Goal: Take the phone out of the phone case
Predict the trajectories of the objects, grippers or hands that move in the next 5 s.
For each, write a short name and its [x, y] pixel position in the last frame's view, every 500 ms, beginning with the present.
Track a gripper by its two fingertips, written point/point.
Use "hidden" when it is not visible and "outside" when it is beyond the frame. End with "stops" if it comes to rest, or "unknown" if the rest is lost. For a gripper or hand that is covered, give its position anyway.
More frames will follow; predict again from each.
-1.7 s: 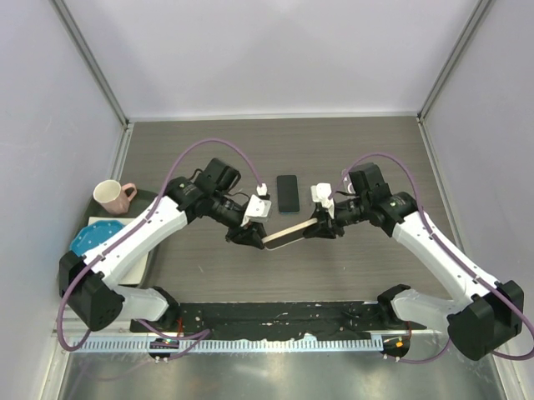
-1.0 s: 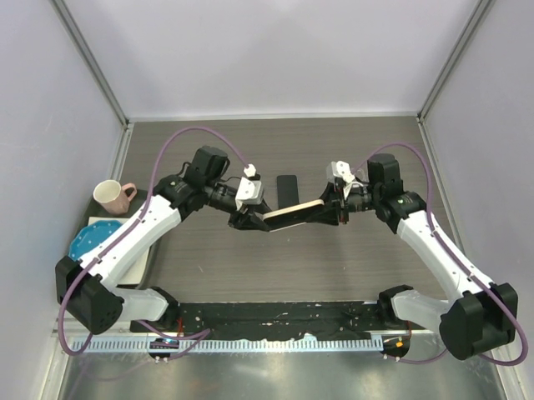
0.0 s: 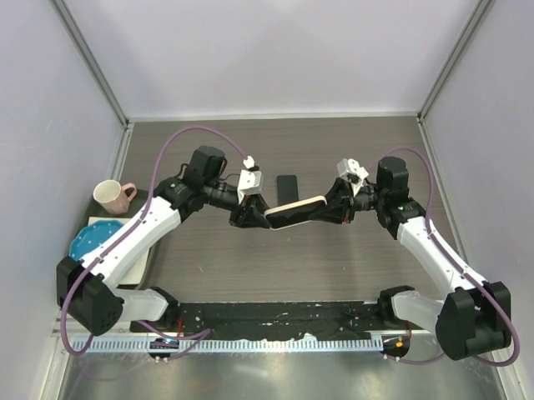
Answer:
phone in cream case: [295, 212] [294, 215] [294, 218] [293, 218] [291, 218] [289, 218] [288, 219] [288, 221] [287, 225] [284, 224] [283, 222]
robot's left gripper: [273, 216]/[272, 226] [273, 216]/[273, 226] [276, 222]/[276, 223] [274, 222]/[274, 224] [273, 221]/[272, 238] [274, 226]/[273, 235] [275, 226]/[274, 237] [274, 230]/[274, 233] [273, 233]/[272, 236] [268, 233]/[267, 236] [267, 232]/[267, 236]
robot's right gripper: [309, 214]/[309, 210] [307, 218]/[306, 213] [306, 221]/[306, 216] [306, 224]/[306, 220] [302, 226]/[302, 222] [299, 222]/[299, 217] [301, 225]/[301, 221] [301, 224]/[300, 220] [303, 226]/[303, 209] [309, 227]/[308, 216] [311, 231]/[309, 221]

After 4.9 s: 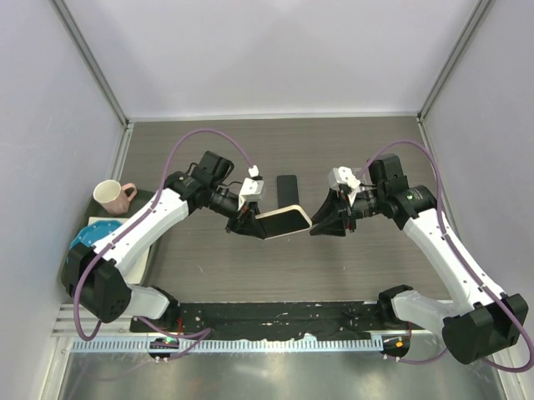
phone in cream case: [283, 223] [283, 222] [282, 226] [280, 233] [279, 237] [279, 236] [279, 236] [280, 234] [281, 233] [282, 231] [282, 236]
robot's left gripper: [267, 233]/[267, 236] [269, 229]/[268, 233] [267, 235]/[266, 238] [265, 241]/[263, 244] [265, 245]/[263, 248] [263, 245]/[260, 249] [261, 243]/[259, 247] [263, 241]/[262, 245] stops
robot's right gripper: [311, 231]/[309, 222] [310, 224]/[309, 218] [309, 230]/[307, 225] [307, 239]/[304, 234] [307, 243]/[305, 238] [304, 245]/[301, 241] [307, 240]/[305, 234] [306, 238]/[305, 223] [306, 239]/[304, 222] [308, 238]/[306, 230] [310, 239]/[309, 233]

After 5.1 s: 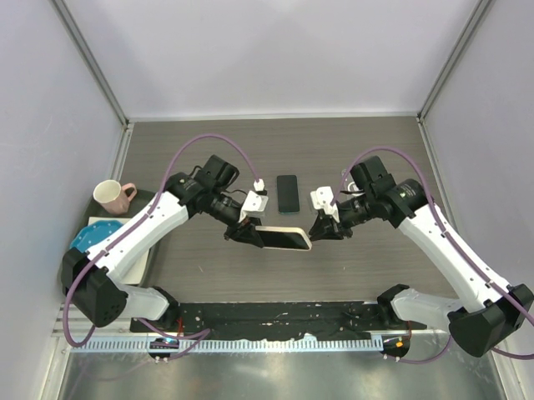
phone in cream case: [282, 238] [285, 242] [285, 236] [285, 234] [285, 234] [285, 234] [284, 236] [280, 244] [275, 261] [280, 246] [282, 234]
robot's left gripper: [267, 242]/[265, 246] [268, 247]/[267, 250] [268, 240]/[267, 244] [268, 239]/[267, 242] [268, 239]/[267, 243] [268, 239]/[267, 242] [268, 240]/[268, 244] [264, 248]/[263, 251] [262, 262]/[260, 265] [265, 246]/[264, 250] [266, 237]/[266, 241]
robot's right gripper: [311, 238]/[310, 233] [314, 239]/[311, 223] [318, 246]/[314, 228] [312, 241]/[309, 230] [314, 246]/[311, 233] [313, 242]/[311, 235] [313, 244]/[311, 239] [309, 250]/[307, 245] [302, 245]/[302, 244] [312, 240]/[310, 228] [299, 225]/[299, 215]

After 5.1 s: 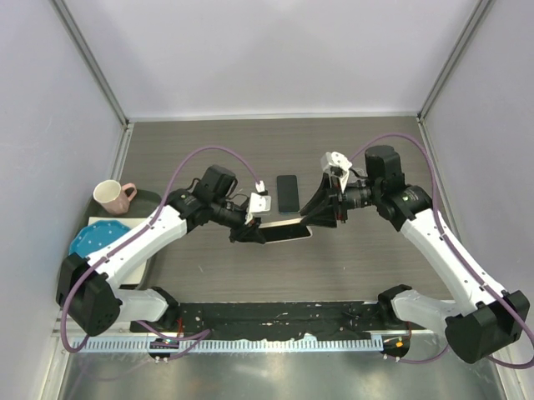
phone in cream case: [283, 231] [282, 232] [283, 235] [281, 242] [280, 243] [283, 227] [282, 222] [281, 225] [281, 229] stops
robot's left gripper: [266, 236]/[266, 240] [266, 237]/[265, 241] [266, 240]/[266, 244] [262, 243]/[261, 247] [265, 247]/[263, 251] [267, 228]/[267, 232] [266, 228]/[266, 232] [263, 230]/[263, 234] [264, 232]/[264, 236] stops
robot's right gripper: [301, 221]/[300, 212] [304, 230]/[302, 223] [306, 228]/[304, 224] [304, 232]/[302, 228] [310, 238]/[300, 218] [317, 225]/[308, 200] [318, 234]/[318, 204] [309, 218]/[315, 192] [303, 214]/[304, 193] [300, 208]/[300, 190] [299, 218]/[297, 204]

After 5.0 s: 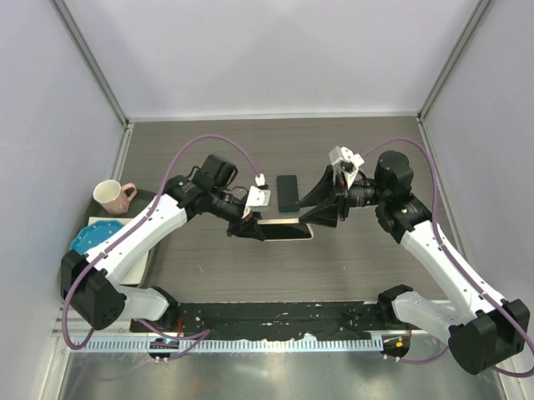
phone in cream case: [284, 229] [284, 228] [284, 228] [285, 227] [283, 225] [280, 223] [279, 231] [279, 235] [282, 224] [284, 214] [285, 215]
robot's left gripper: [266, 234]/[266, 238] [267, 233]/[266, 237] [268, 232]/[267, 236] [268, 232]/[267, 236] [266, 232]/[266, 235] [263, 230]/[263, 233] [259, 230]/[258, 234] [265, 233]/[263, 237] [262, 226]/[262, 230] [268, 222]/[267, 225] [268, 222]/[268, 226]
robot's right gripper: [299, 218]/[297, 204] [300, 221]/[298, 210] [299, 218]/[297, 210] [299, 220]/[297, 214] [296, 215]/[295, 211] [293, 214]/[292, 211] [291, 219]/[289, 216] [286, 220]/[285, 219] [294, 205]/[292, 193] [291, 199]/[290, 188] [296, 200]/[292, 189]

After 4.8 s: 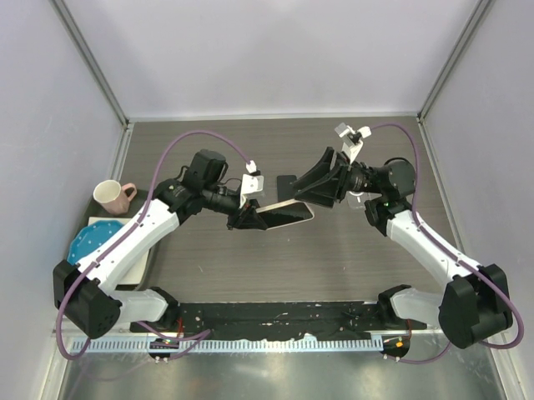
robot's right gripper: [295, 195]/[291, 184] [294, 203]/[292, 194] [293, 200]/[292, 195] [292, 198]/[290, 196] [291, 203]/[289, 201] [289, 204]/[287, 200] [304, 196]/[299, 185] [298, 188]/[297, 186] [295, 190]/[294, 188] [290, 199]/[288, 197] [293, 198]/[290, 194]

